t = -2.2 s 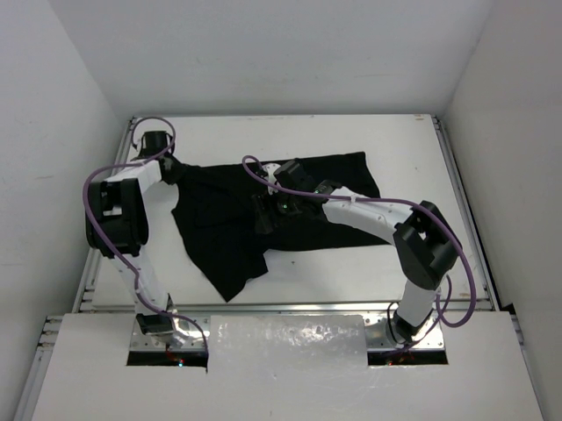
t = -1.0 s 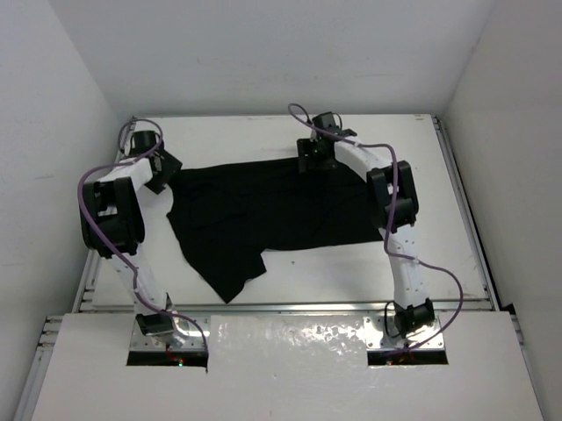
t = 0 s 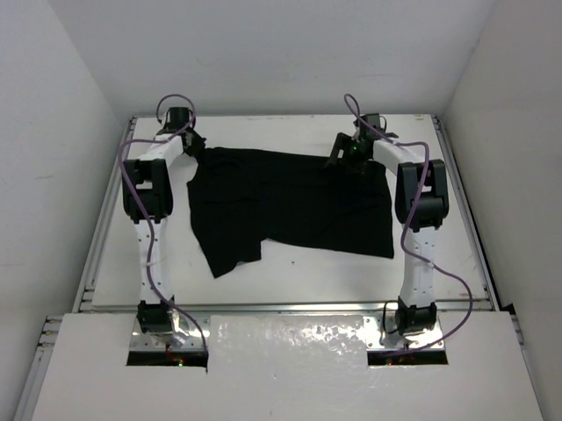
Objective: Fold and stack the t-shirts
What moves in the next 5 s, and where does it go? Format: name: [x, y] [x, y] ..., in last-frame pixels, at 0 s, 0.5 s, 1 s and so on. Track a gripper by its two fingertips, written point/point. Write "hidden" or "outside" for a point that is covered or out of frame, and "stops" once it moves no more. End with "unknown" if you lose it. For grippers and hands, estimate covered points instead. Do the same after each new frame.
robot's left gripper: [202, 148]/[202, 148] [192, 152]/[192, 152] [178, 143]/[178, 143] [207, 158]/[207, 158] [200, 155]/[200, 155] [185, 134]/[197, 118] [205, 203]/[222, 187] [215, 276]/[230, 269] [226, 282]/[237, 277] [230, 275]/[230, 275] [220, 259]/[220, 259]
robot's right gripper: [328, 166]/[346, 174] [326, 158]/[346, 164] [344, 146]/[366, 151] [349, 151]/[368, 155] [357, 149]/[376, 156] [322, 129]/[344, 135] [344, 190]/[372, 196] [363, 213]/[391, 222] [366, 208]/[393, 216] [363, 205]/[390, 213] [369, 217]/[397, 226]

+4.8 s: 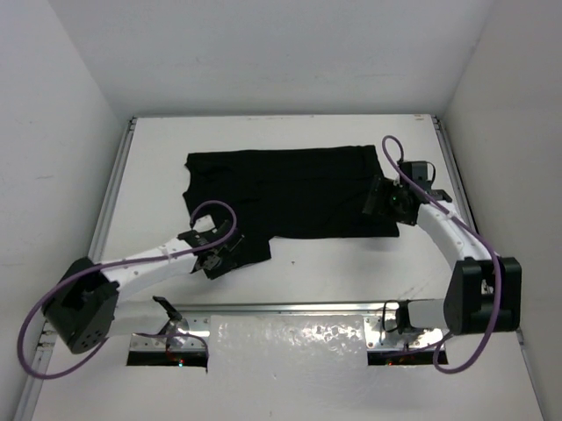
black t-shirt: [282, 199] [283, 196] [283, 196] [284, 194] [284, 187] [284, 183] stops
robot's left gripper: [225, 271]/[225, 271] [218, 249]/[218, 249] [213, 244]/[213, 244] [209, 227]/[209, 227] [205, 201]/[205, 201] [208, 177]/[208, 177] [214, 174]/[215, 174] [212, 156]/[212, 156] [236, 194]/[247, 187] [242, 196]/[252, 190] [244, 190]/[244, 190]
robot's right gripper: [365, 209]/[393, 218] [382, 225]/[400, 232] [388, 231]/[393, 233] [389, 226]/[389, 226] [387, 194]/[387, 194] [380, 173]/[380, 173] [373, 167]/[373, 167] [363, 163]/[377, 168] [337, 146]/[364, 149] [336, 168]/[363, 171] [334, 170]/[361, 172]

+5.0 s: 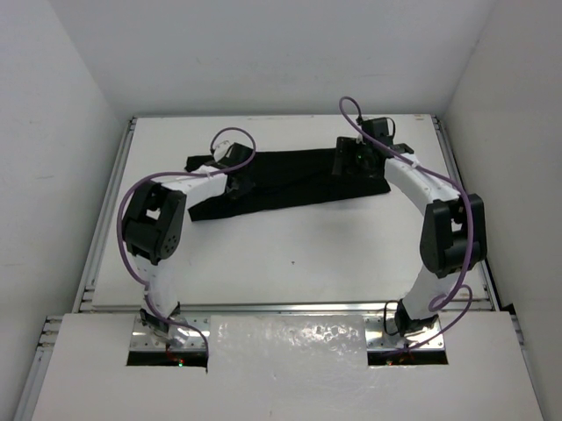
robot's left gripper: [244, 190]/[244, 190] [241, 171]/[241, 171] [236, 156]/[254, 152] [207, 174]/[227, 165] [205, 173]/[216, 167] [206, 179]/[206, 179] [207, 180]/[207, 180] [210, 140]/[210, 140] [193, 184]/[210, 174] [193, 200]/[206, 191] [183, 195]/[192, 187]
robot's right gripper: [335, 170]/[362, 172] [334, 170]/[361, 172] [331, 171]/[357, 173] [324, 181]/[349, 183] [323, 185]/[347, 186] [323, 185]/[347, 186] [322, 185]/[347, 186] [322, 182]/[347, 184] [323, 177]/[348, 178] stops

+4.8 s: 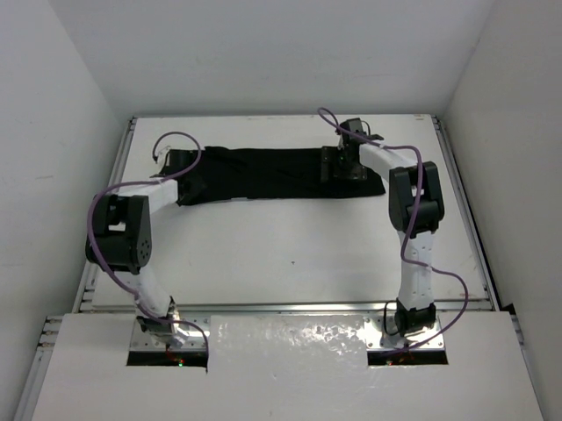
black t-shirt: [283, 174] [284, 174] [284, 175] [282, 177] [279, 183] stops
robot's left gripper: [189, 196]/[199, 189] [181, 195]/[188, 188] [201, 190]/[202, 190] [183, 195]/[183, 195] [178, 221]/[186, 210] [181, 167]/[189, 159] [205, 169]/[208, 167] [201, 174]/[206, 170] [203, 182]/[207, 180] [194, 174]/[194, 174] [188, 199]/[199, 188]

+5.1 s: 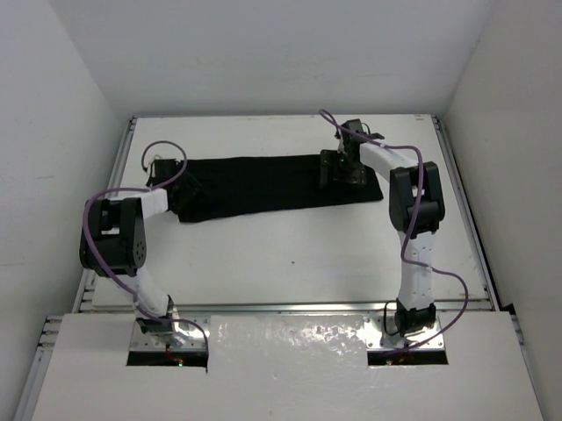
black t-shirt: [278, 185] [277, 184] [283, 182] [287, 195] [295, 219] [295, 220] [298, 217] [294, 214] [295, 209] stops
robot's left gripper: [186, 202]/[199, 189] [191, 165]/[203, 153] [222, 195]/[222, 195] [240, 148]/[242, 147] [257, 157]/[264, 154] [237, 158]/[238, 157] [271, 148]/[272, 148] [256, 165]/[256, 165] [230, 184]/[243, 176] [240, 260]/[252, 256] [258, 279]/[263, 277]
robot's right gripper: [323, 186]/[347, 188] [321, 183]/[346, 185] [324, 182]/[348, 187] [296, 237]/[317, 249] [266, 235]/[287, 250] [269, 168]/[293, 165] [300, 177]/[322, 182] [296, 164]/[318, 171] [301, 145]/[324, 149] [322, 244]/[346, 246] [318, 286]/[333, 289]

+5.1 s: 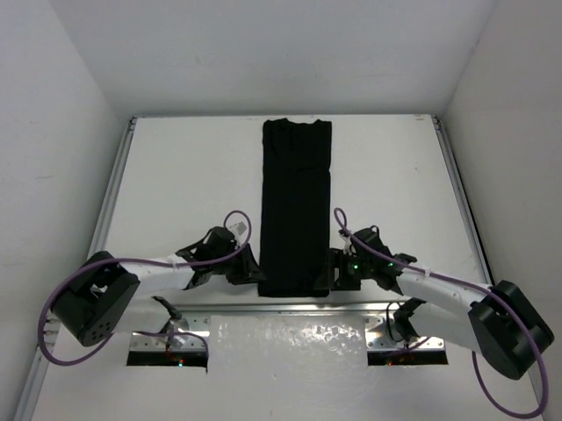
black t-shirt: [295, 209] [295, 209] [295, 209] [295, 209] [295, 207] [296, 199] [296, 190] [296, 181] [297, 172] [298, 165] [298, 163]
robot's left gripper: [261, 280]/[266, 279] [264, 281]/[264, 281] [266, 281]/[266, 281] [266, 281]/[266, 281] [266, 282]/[266, 282] [283, 244]/[283, 244] [280, 206]/[280, 206] [279, 194]/[279, 194] [279, 187]/[279, 187] [281, 177]/[281, 177] [269, 163]/[270, 161]
robot's right gripper: [315, 287]/[330, 289] [310, 283]/[322, 282] [307, 273]/[325, 270] [323, 293]/[335, 292] [325, 291]/[325, 291] [315, 255]/[315, 255] [323, 217]/[323, 217] [322, 195]/[322, 195] [320, 186]/[320, 186] [319, 171]/[324, 172] [318, 152]/[333, 155]

